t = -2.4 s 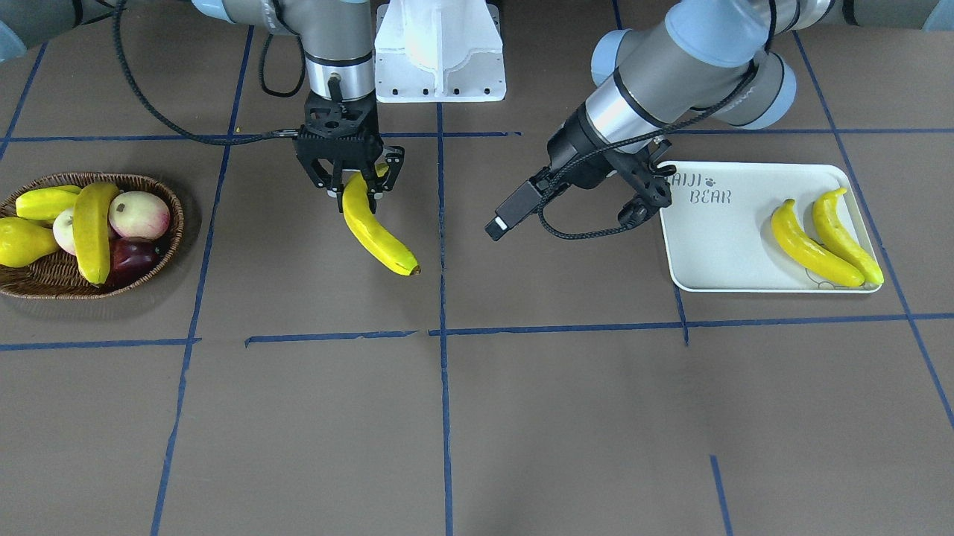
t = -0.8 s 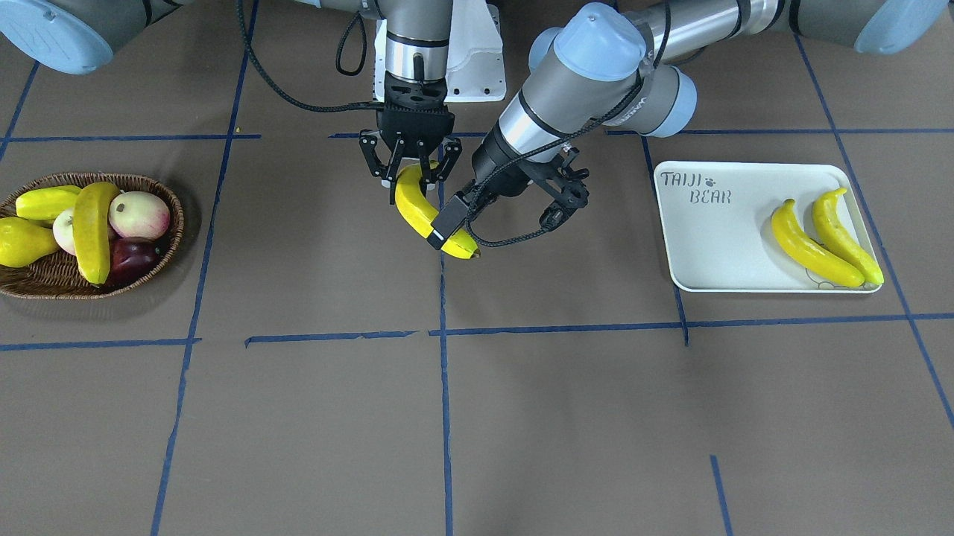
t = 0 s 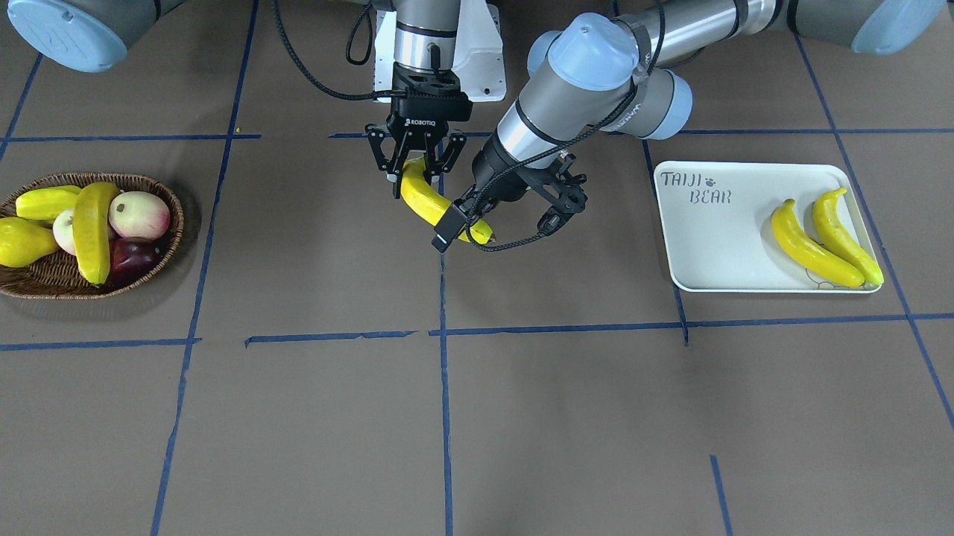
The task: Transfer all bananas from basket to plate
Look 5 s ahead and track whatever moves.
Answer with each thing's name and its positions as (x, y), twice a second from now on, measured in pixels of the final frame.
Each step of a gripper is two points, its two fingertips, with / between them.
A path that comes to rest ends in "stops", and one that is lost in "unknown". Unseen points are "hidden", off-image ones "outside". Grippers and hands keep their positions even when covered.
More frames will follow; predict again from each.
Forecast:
yellow banana: (438, 208) (435, 208) (433, 208) (432, 208) (466, 213) (504, 217) (562, 220) (656, 220) (751, 220) (772, 233) (776, 243)
robot's left gripper: (467, 223)/(437, 247) (469, 226)/(445, 246) (463, 230)/(448, 242) (461, 230)/(449, 240) (465, 232)/(453, 242) (496, 241)/(486, 251) (607, 241)/(597, 250) (728, 226)/(716, 232) (780, 235)/(768, 241) (797, 251)/(784, 258) (821, 249)/(792, 264)
robot's right gripper: (426, 197)/(400, 197) (423, 198)/(398, 198) (422, 198)/(397, 198) (424, 198)/(397, 197) (443, 180)/(385, 182) (415, 158)/(352, 164) (324, 168)/(256, 178) (233, 187)/(161, 202) (194, 188)/(120, 206) stops

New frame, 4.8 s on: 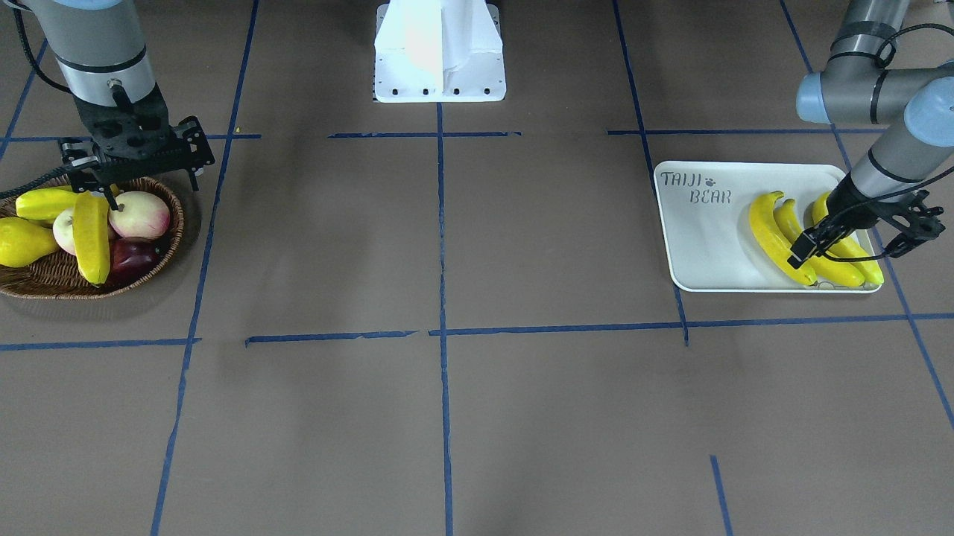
yellow banana: (92, 232) (92, 232) (92, 232) (92, 232) (92, 232) (91, 233) (89, 233) (105, 237) (139, 244) (172, 251) (278, 245)
robot's left gripper: (810, 256)/(793, 265) (813, 235)/(778, 249) (789, 217)/(757, 230) (785, 213)/(754, 226) (784, 211)/(753, 224) (783, 211)/(752, 224) (779, 211)/(748, 223) (767, 210)/(735, 222) (733, 211)/(699, 215) (636, 205)/(598, 199) (562, 193)/(520, 177)
robot's right gripper: (193, 188)/(120, 205) (173, 169)/(99, 186) (140, 166)/(69, 181) (117, 192)/(57, 205) (112, 207)/(59, 217) (112, 210)/(70, 219) (108, 212)/(79, 218) (93, 202)/(67, 209) (99, 197)/(74, 207) (187, 220)/(163, 230) (302, 232)/(279, 242)

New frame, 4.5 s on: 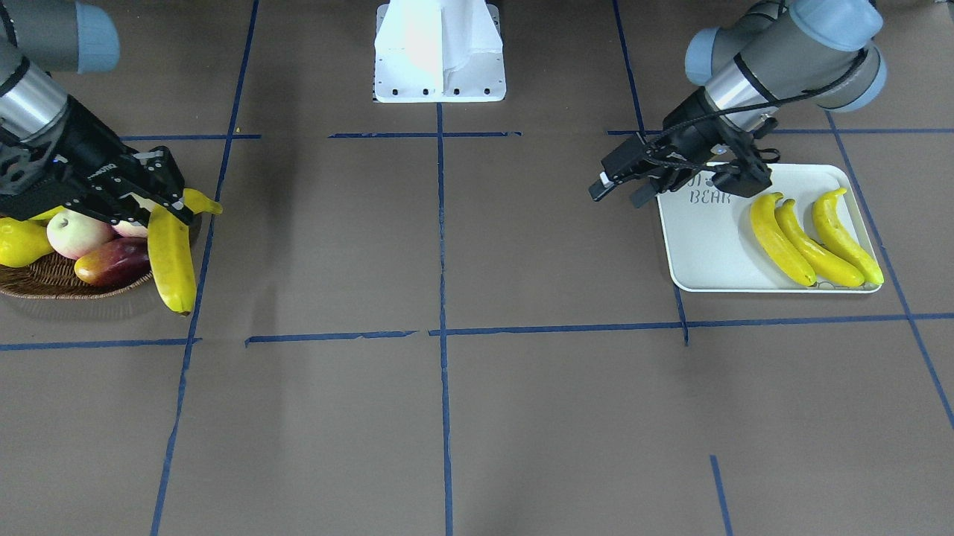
yellow banana: (173, 252) (280, 245) (386, 238) (423, 213) (458, 189) (461, 182) (465, 175) (472, 173) (484, 177) (495, 182) (569, 197)
robot's left gripper: (634, 205)/(596, 198) (561, 193)/(519, 177) (504, 190)/(461, 177) (490, 197)/(446, 187) (483, 199)/(440, 190) (478, 198)/(439, 191) (463, 199)/(445, 197) (462, 199)/(447, 198) (466, 201)/(451, 200) (494, 214)/(479, 216) (555, 234)/(542, 240)
robot's right gripper: (189, 221)/(165, 231) (305, 231)/(282, 241) (404, 205)/(381, 214) (444, 173)/(423, 184) (471, 154)/(450, 166) (478, 143)/(457, 156) (479, 141)/(458, 154) (488, 127)/(448, 152) (488, 106)/(438, 141) (410, 115)/(361, 147) (317, 168)/(265, 189)

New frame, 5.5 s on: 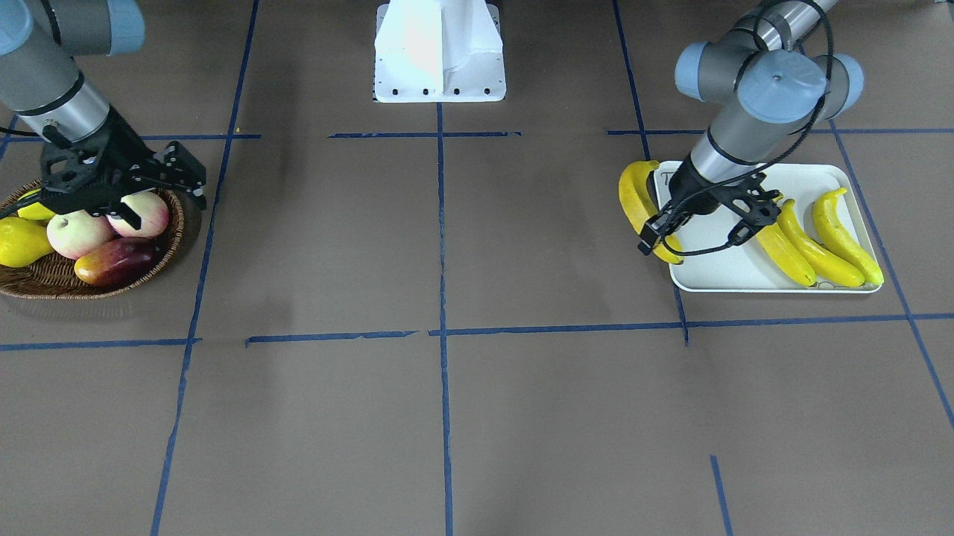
yellow banana: (644, 213) (682, 222) (720, 232) (752, 241) stops
robot's left gripper: (653, 242)/(642, 251) (722, 245)/(713, 256) (761, 255)/(754, 268) (774, 262)/(766, 275) (820, 251)/(796, 279) (926, 235)/(883, 251) outside outside outside outside outside
robot's right gripper: (204, 207)/(145, 225) (96, 223)/(29, 246) (81, 224)/(14, 249) (81, 223)/(14, 248) (73, 224)/(6, 248) (23, 228)/outside outside outside outside stops

